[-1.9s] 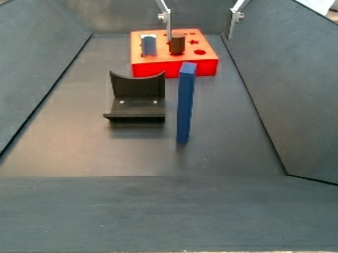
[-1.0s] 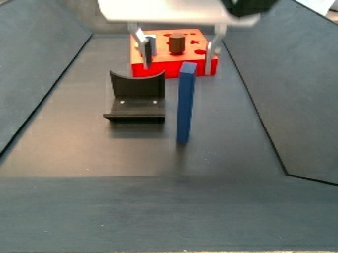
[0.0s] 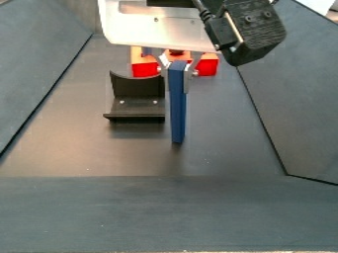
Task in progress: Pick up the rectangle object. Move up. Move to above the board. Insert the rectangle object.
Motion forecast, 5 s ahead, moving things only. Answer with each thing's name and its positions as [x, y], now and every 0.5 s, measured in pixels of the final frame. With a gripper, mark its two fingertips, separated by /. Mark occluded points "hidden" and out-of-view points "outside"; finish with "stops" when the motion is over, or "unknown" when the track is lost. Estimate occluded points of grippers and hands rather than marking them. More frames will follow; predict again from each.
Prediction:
dark blue rectangular block: [177, 102] [182, 95] [186, 88] [187, 72] [185, 51] [184, 30] [184, 15] hidden hidden hidden hidden
gripper: [167, 88]/[189, 91] [170, 87]/[193, 90] [175, 82]/[198, 85] [174, 55]/[200, 58] [166, 16]/[199, 19] outside outside outside outside outside outside

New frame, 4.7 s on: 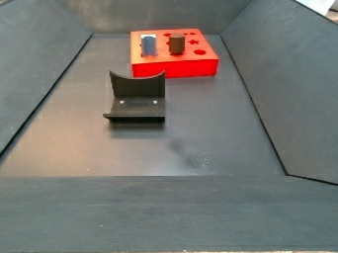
dark blue rectangular block: hidden hidden hidden hidden [155, 6] [149, 12] [144, 14] stops

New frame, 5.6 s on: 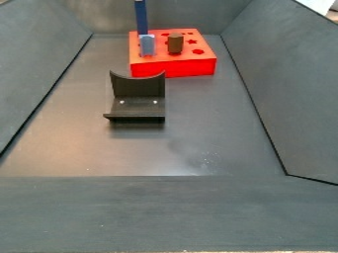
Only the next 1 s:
gripper: outside [138, 2]/[138, 5] [139, 7]/[139, 11]

